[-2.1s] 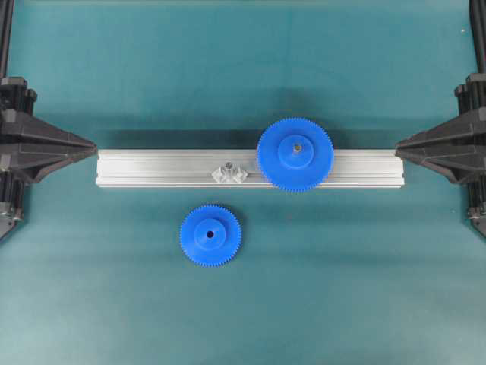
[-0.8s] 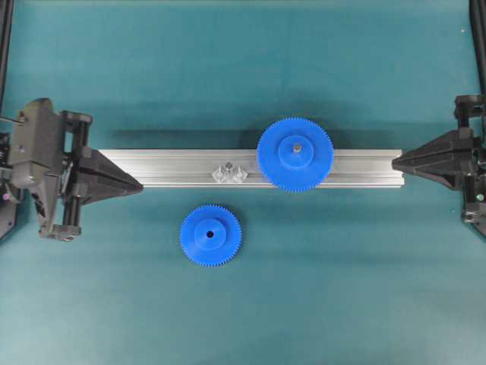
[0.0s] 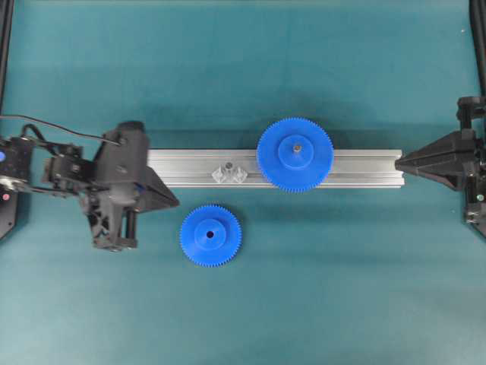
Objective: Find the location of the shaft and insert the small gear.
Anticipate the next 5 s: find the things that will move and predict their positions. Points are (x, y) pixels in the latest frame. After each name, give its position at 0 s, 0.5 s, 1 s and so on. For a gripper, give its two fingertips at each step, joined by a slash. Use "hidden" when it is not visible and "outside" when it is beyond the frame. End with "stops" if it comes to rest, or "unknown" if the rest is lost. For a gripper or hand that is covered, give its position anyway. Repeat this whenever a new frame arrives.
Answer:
robot's left gripper: (171, 203)/(171, 206) (193, 218)/(193, 222) (197, 221)/(197, 224) (205, 223)/(204, 226) (208, 224)/(208, 227) (207, 232)/(207, 235) (206, 231)/(206, 234) (206, 230)/(206, 233) (215, 203)/(210, 252) stops

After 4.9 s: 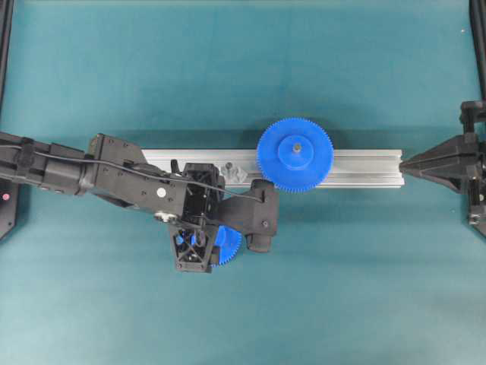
small blue gear: (210, 235) (210, 235) (210, 235) (210, 235) (210, 235) (210, 235) (210, 235) (210, 235) (211, 232) (211, 225) (210, 203)
robot's left gripper: (213, 205)/(208, 253) (214, 206)/(210, 254) (214, 207)/(210, 255) (214, 207)/(211, 255) (213, 208)/(209, 256) (212, 210)/(208, 257) (211, 213)/(208, 253) (211, 218)/(208, 251) (212, 216)/(208, 249) (211, 205)/(207, 241) (206, 178)/(201, 216)

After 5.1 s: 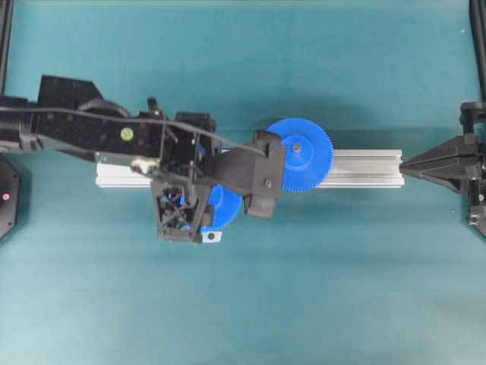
small blue gear: (210, 199) (215, 192) (224, 174) (231, 162) (231, 164) stops
robot's left gripper: (208, 173)/(203, 212) (211, 163)/(205, 201) (225, 146)/(219, 183) (233, 139)/(228, 175) (233, 145)/(228, 180) (233, 144)/(229, 178) (232, 139)/(228, 173) (232, 139)/(228, 173) (232, 138)/(227, 172) (232, 127)/(227, 174) (232, 131)/(227, 179)

